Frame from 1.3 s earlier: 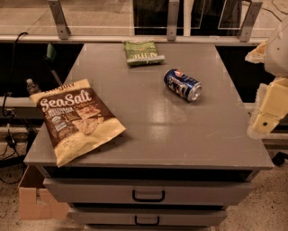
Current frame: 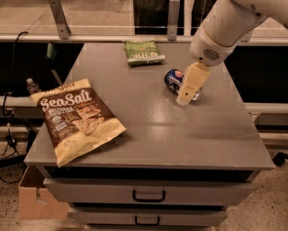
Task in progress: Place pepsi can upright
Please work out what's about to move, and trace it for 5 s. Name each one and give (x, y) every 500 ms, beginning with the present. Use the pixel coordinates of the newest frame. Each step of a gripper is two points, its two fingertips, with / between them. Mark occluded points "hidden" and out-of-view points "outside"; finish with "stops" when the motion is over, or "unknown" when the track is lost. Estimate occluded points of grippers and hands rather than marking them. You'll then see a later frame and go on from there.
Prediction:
blue Pepsi can: (183, 85) (183, 85) (182, 85) (182, 86) (184, 85) (187, 81) (192, 72) (197, 65) (198, 69) (198, 73) (197, 80)
robot gripper: (181, 103)/(198, 58) (161, 98)/(185, 60) (154, 97)/(182, 64) (155, 95)/(185, 68) (162, 91)/(182, 71) (168, 83)/(179, 68) (170, 70)/(178, 56) (174, 58)/(178, 45) (181, 58)/(181, 46) (188, 62)/(184, 50) (190, 68)/(185, 56)

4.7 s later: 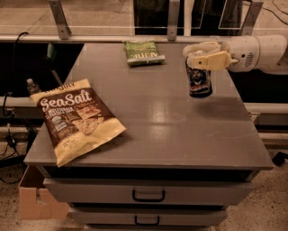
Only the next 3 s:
blue Pepsi can: (198, 75) (196, 83) (196, 84) (197, 87) (198, 91) (202, 91) (202, 91)
robot gripper: (190, 63)/(185, 51) (190, 71)/(185, 58) (192, 76)/(187, 60) (194, 83)/(187, 64) (197, 92)/(185, 65) (219, 100)/(198, 51) (240, 92)/(225, 45)

